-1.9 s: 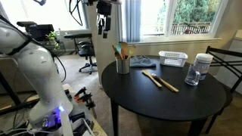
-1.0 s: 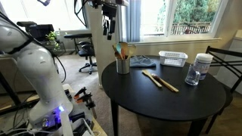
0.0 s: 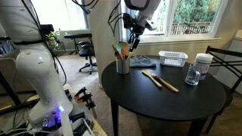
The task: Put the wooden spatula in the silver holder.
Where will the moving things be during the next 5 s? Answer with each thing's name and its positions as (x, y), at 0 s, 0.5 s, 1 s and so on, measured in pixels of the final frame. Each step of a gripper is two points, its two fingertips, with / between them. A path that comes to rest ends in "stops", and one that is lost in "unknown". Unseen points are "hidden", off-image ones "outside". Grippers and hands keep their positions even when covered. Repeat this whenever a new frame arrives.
gripper: (130, 51)/(129, 44) (141, 58)/(142, 50) (147, 60)/(147, 53) (148, 60)/(148, 54) (149, 61)/(148, 54) (156, 67)/(154, 60) (160, 74)/(154, 67) (165, 76)/(155, 71) (168, 75)/(156, 73) (164, 75)/(153, 74) (160, 75)/(149, 76)

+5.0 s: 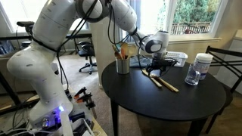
gripper: (160, 75)/(149, 76) (159, 76)/(149, 76) (150, 78)/(141, 78) (150, 77)/(142, 77) (153, 75)/(145, 76) (153, 79)/(146, 79) (153, 79)/(146, 79) (151, 78)/(145, 79) (149, 79)/(146, 79) (148, 79)/(146, 79) (150, 77)/(148, 77)

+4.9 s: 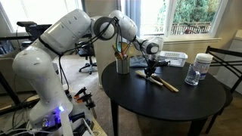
wooden spatula: (149, 77) (151, 72) (153, 67) (154, 65) (153, 62) (150, 58) (146, 52) (140, 47) (134, 44) (128, 41) (123, 40)
gripper: (149, 78)/(147, 78) (152, 71)/(150, 72) (153, 68)/(151, 69) (156, 65)/(153, 66) (152, 61)/(150, 62) (150, 58)/(148, 59) (148, 52)/(145, 53) (141, 47)/(139, 49) (134, 45)/(132, 46) (128, 43)/(126, 44) (124, 40)/(122, 40)

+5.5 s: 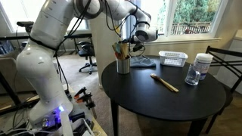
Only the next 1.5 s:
wooden spatula: (120, 40) (121, 48) (123, 55) (123, 56)
gripper: (121, 42)/(120, 42) (122, 47)/(120, 47) (125, 49)/(122, 50) (130, 51)/(124, 52)

